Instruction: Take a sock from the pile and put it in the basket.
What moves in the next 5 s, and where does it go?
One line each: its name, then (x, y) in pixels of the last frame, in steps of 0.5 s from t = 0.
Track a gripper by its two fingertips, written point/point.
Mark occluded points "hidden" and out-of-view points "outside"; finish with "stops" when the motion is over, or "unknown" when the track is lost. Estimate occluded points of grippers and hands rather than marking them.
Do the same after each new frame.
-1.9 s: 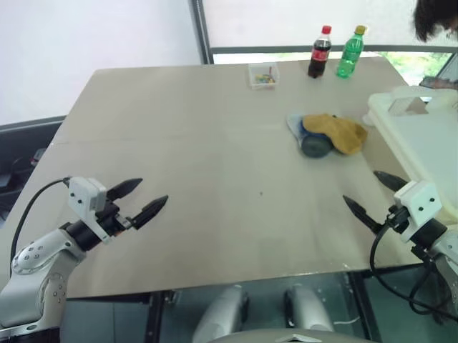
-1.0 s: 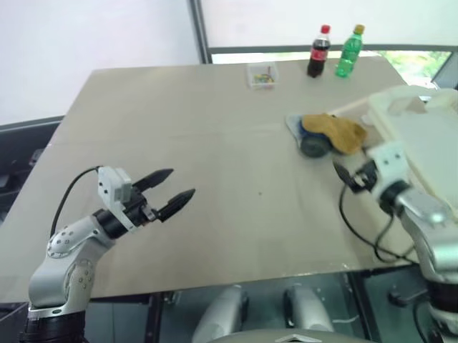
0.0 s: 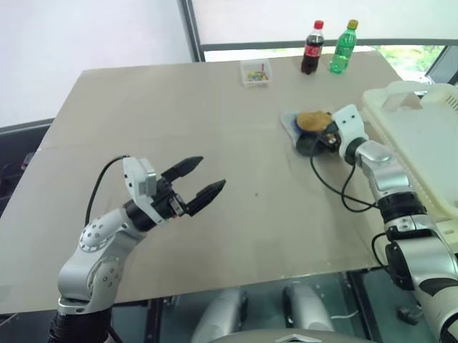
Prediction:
mustard yellow sock: (331, 129) (329, 127) (328, 125) (309, 136) (282, 162) (255, 188) (250, 201) (251, 203) (255, 203) (258, 203) (267, 203)
mustard yellow sock: hidden hidden hidden (331, 131) (328, 136) (325, 141) (326, 142) (326, 142) (331, 143) stops
blue sock: (321, 132) (321, 132) (321, 132) (318, 136) (317, 143) (316, 149) (317, 149) (318, 149) (322, 150) stops
dark green sock: (316, 136) (316, 136) (316, 136) (312, 141) (309, 146) (306, 151) (307, 152) (308, 152) (312, 152) stops
light grey sock: (295, 129) (295, 129) (295, 129) (294, 132) (292, 136) (290, 140) (291, 141) (291, 141) (295, 141) stops
left gripper: (203, 156)/(226, 179) (203, 157)/(227, 180) (204, 158)/(227, 181) (207, 159)/(229, 182) (204, 162)/(226, 185) (201, 165)/(223, 187) (192, 184)/(212, 205) (191, 199)/(209, 216) (204, 203)/(222, 215) (218, 209)/(228, 216) (223, 213)/(229, 218)
right gripper: (316, 136)/(331, 114) (318, 131)/(329, 118) (320, 126)/(327, 120) (309, 148)/(313, 144) (282, 173)/(286, 169) (255, 198)/(258, 194) (250, 214)/(253, 203) (270, 221)/(271, 198) (284, 223)/(289, 199) (292, 221)/(300, 197) (294, 221)/(302, 197)

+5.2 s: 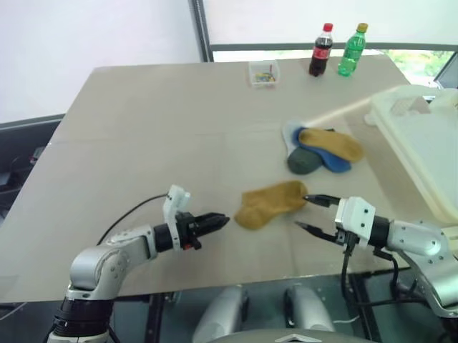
mustard yellow sock: (270, 204) (272, 203) (275, 202) (275, 201) (239, 194) (186, 173) (217, 168) (268, 187) (272, 188) (276, 188) (274, 193)
left gripper: (225, 215)/(230, 219) (232, 215)/(240, 222) (240, 213)/(249, 222) (242, 211)/(248, 216) (206, 198)/(208, 200) (164, 166)/(165, 169) (220, 167)/(222, 171) (273, 195)/(277, 201) (260, 179)/(269, 188) (247, 163)/(260, 175) (241, 176)/(249, 182)
right gripper: (294, 222)/(303, 197) (304, 230)/(313, 201) (305, 229)/(316, 191) (305, 229)/(317, 189) (302, 226)/(315, 187) (299, 223)/(312, 185) (300, 224)/(316, 188) (302, 223)/(321, 189) (299, 216)/(317, 188) (296, 208)/(313, 186) (301, 206)/(308, 195)

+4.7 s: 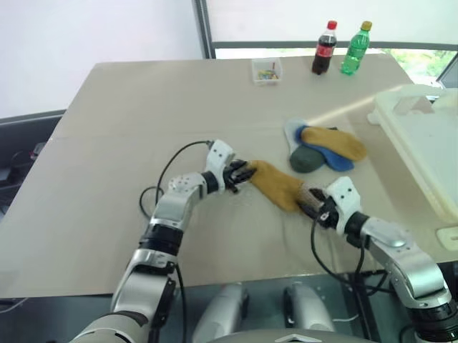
mustard yellow sock: (278, 186) (270, 198) (263, 209) (262, 210) (262, 213) (260, 215) stops
mustard yellow sock: (334, 142) (334, 142) (334, 142) (334, 142) (335, 143) (332, 141) (330, 141) (330, 141) (329, 141) (314, 153) (305, 159)
left gripper: (248, 162)/(257, 169) (237, 186)/(243, 190) (226, 209)/(229, 212) (225, 211)/(232, 212) (216, 195)/(230, 203) (243, 168)/(255, 182) (251, 166)/(262, 182) (249, 167)/(260, 182) (248, 167)/(259, 182) (245, 170)/(257, 185) (239, 172)/(251, 187)
right gripper: (298, 204)/(309, 189) (302, 207)/(308, 198) (306, 210)/(306, 207) (301, 205)/(302, 201) (305, 196)/(319, 172) (326, 171)/(344, 152) (342, 159)/(354, 150) (341, 157)/(348, 152) (340, 156)/(345, 152) (310, 168)/(313, 164) (283, 169)/(286, 165)

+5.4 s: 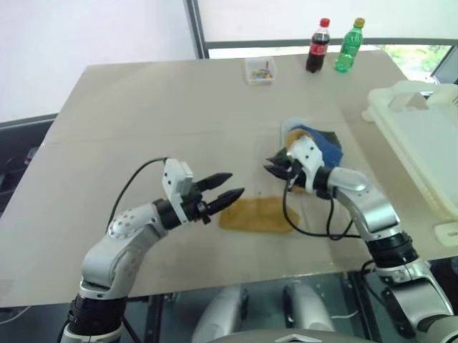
mustard yellow sock: (258, 215) (255, 215) (255, 215) (255, 215) (255, 215) (255, 215) (257, 216) (284, 211) (284, 211) (275, 213) (266, 215)
mustard yellow sock: (301, 160) (297, 159) (298, 158) (291, 158) (281, 157) (265, 160) (234, 174) (253, 167) (258, 165) stops
left gripper: (233, 174)/(245, 189) (232, 173)/(244, 188) (233, 171)/(245, 186) (232, 172)/(244, 187) (229, 173)/(241, 188) (221, 174)/(234, 187) (198, 175)/(212, 186) (198, 169)/(213, 179) (201, 169)/(216, 179) (204, 172)/(218, 182) (206, 174)/(220, 184)
right gripper: (263, 166)/(266, 159) (279, 176)/(289, 166) (283, 180)/(288, 175) (272, 181)/(277, 177) (260, 179)/(264, 175) (245, 181)/(247, 177) (232, 198)/(233, 194) (267, 190)/(269, 185) (269, 196)/(271, 192) (262, 207)/(264, 203) (255, 218)/(256, 215)

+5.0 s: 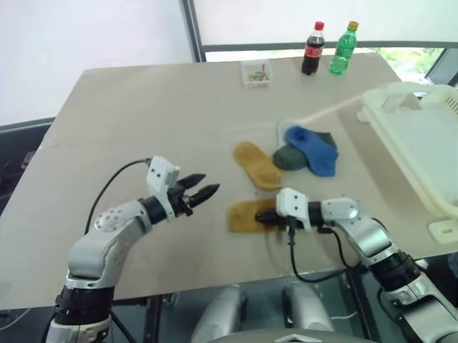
mustard yellow sock: (266, 215) (262, 215) (261, 215) (259, 217) (259, 219) (260, 222) (262, 223) (265, 223) (260, 220) (257, 218) (256, 218)
mustard yellow sock: (258, 166) (259, 166) (259, 164) (260, 167) (259, 181) (257, 201) (260, 212) (265, 214) (260, 215) (257, 215) (256, 215)
left gripper: (206, 174)/(220, 184) (214, 156)/(227, 165) (230, 144)/(240, 150) (241, 152)/(245, 155) (233, 170)/(235, 172) (227, 195)/(229, 198) (232, 207)/(234, 209) (235, 209)/(242, 212) (225, 204)/(243, 208) (232, 202)/(245, 205) (244, 202)/(247, 204)
right gripper: (255, 218)/(256, 215) (265, 199)/(273, 190) (276, 180)/(286, 170) (281, 175)/(285, 172) (285, 182)/(287, 179) (286, 202)/(289, 199) (290, 212)/(293, 208) (292, 214)/(296, 207) (286, 205)/(297, 182) (276, 203)/(283, 188) (265, 205)/(266, 202)

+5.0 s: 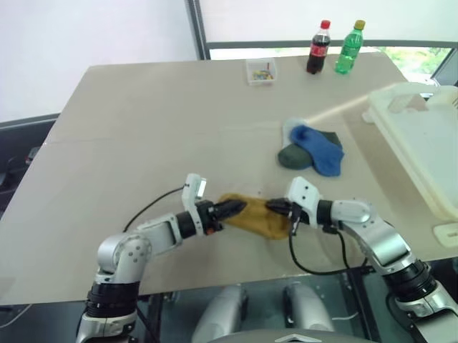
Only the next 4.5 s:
mustard yellow sock: (256, 218) (255, 217) (254, 217) (255, 217) (263, 215) (271, 212) (274, 212) (278, 214) (282, 214) (291, 215)
mustard yellow sock: (256, 215) (255, 215) (254, 215) (255, 215) (263, 212) (271, 209) (275, 209) (280, 211) (284, 211) (294, 212)
left gripper: (244, 202)/(247, 204) (233, 190)/(235, 192) (224, 195)/(226, 197) (222, 208)/(224, 210) (237, 205)/(240, 207) (253, 201)/(255, 205) (260, 201)/(260, 207) (273, 205)/(271, 215) (278, 201)/(276, 210) (286, 205)/(284, 213)
right gripper: (265, 205)/(266, 202) (275, 198)/(276, 195) (274, 210)/(274, 207) (269, 223)/(270, 219) (273, 222)/(274, 217) (277, 221)/(278, 216) (278, 222)/(279, 217) (282, 227)/(283, 222) (286, 231)/(288, 226) (297, 229)/(298, 224)

